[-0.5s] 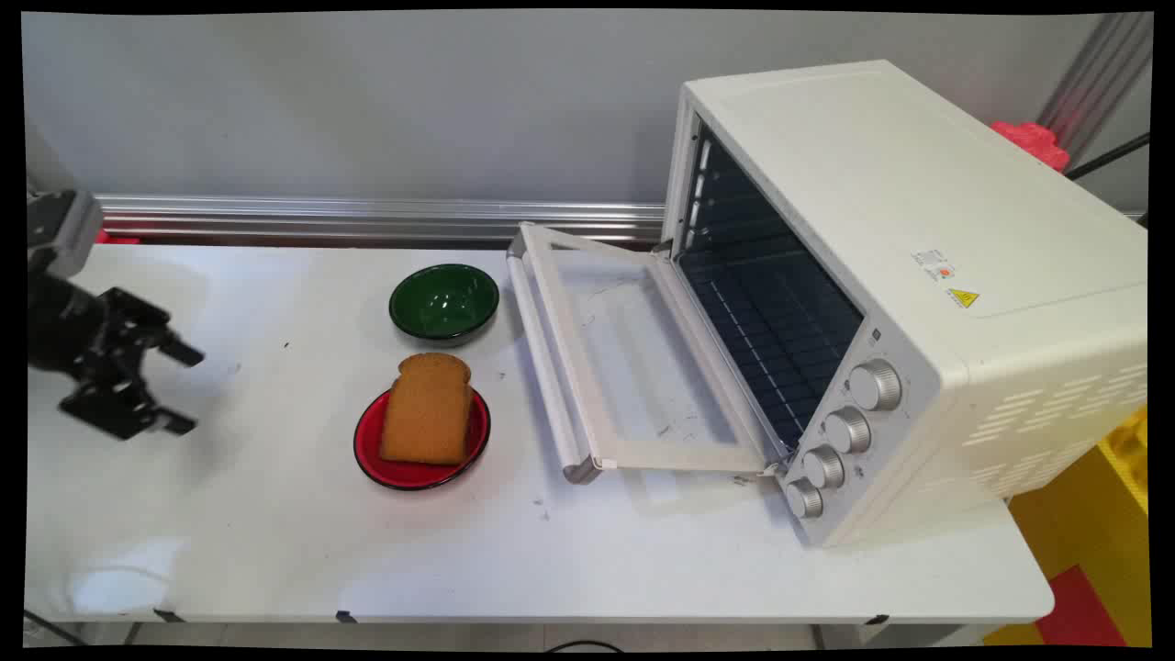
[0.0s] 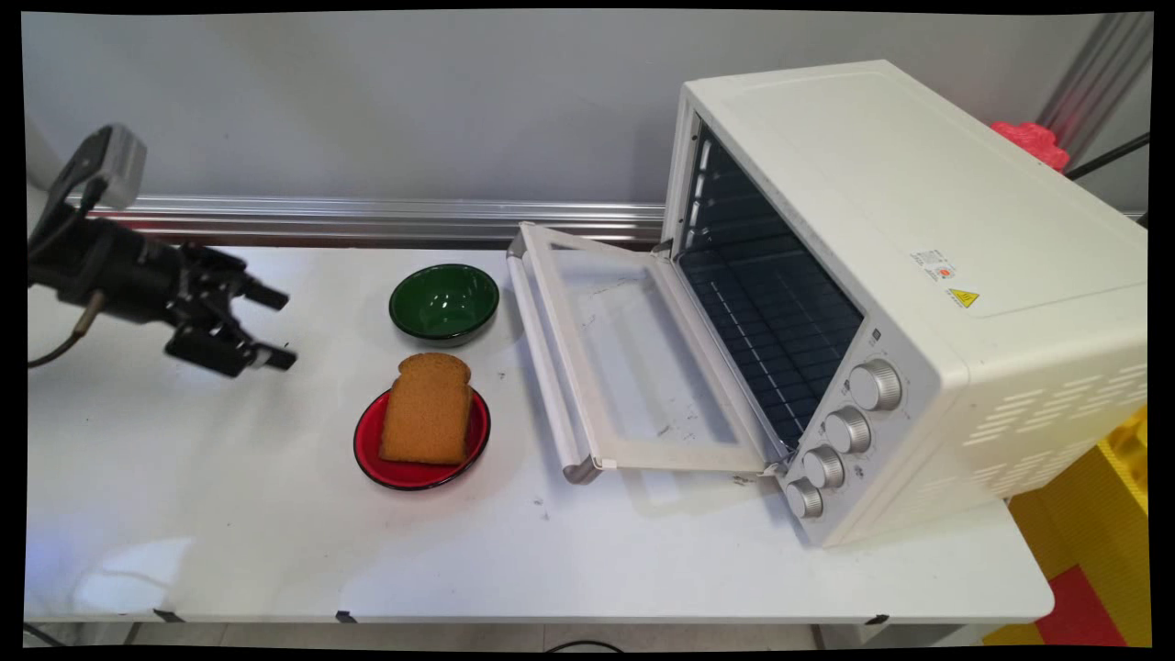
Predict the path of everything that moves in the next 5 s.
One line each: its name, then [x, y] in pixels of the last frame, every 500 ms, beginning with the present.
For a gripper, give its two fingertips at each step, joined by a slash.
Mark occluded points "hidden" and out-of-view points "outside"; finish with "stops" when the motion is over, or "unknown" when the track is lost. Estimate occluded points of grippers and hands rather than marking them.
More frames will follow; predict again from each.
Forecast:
black robot gripper: [285, 301]/[292, 362] [332, 297]/[336, 349] [379, 293]/[381, 337] [406, 304]/[405, 327] [431, 321]/[428, 330] [467, 335]/[464, 344] [491, 346]/[487, 355] [509, 355]/[505, 364] [526, 364]/[523, 373] [541, 367]/[537, 376] [551, 356]/[548, 365]

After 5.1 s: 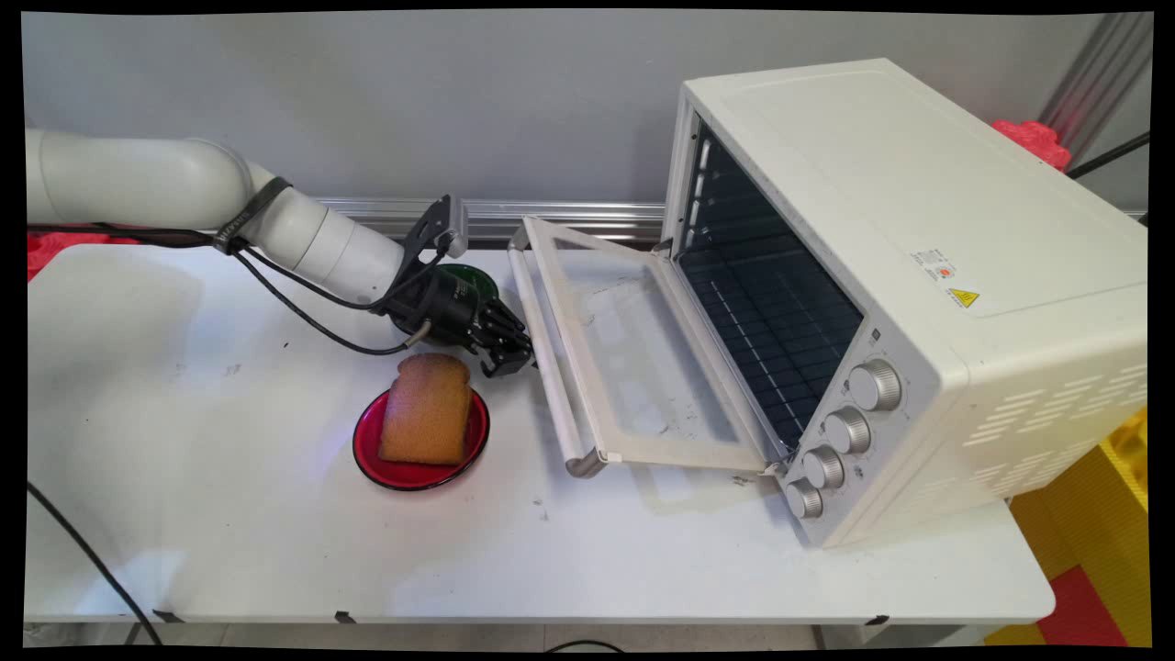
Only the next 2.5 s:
white toaster oven door: [632, 345] [641, 335] [650, 324] [661, 313] [684, 299] [716, 286]
black robot gripper: [553, 354]/[549, 364] [565, 336]/[561, 345] [578, 318]/[574, 327] [592, 298]/[589, 307] [616, 276]/[612, 286] [635, 263]/[632, 274]

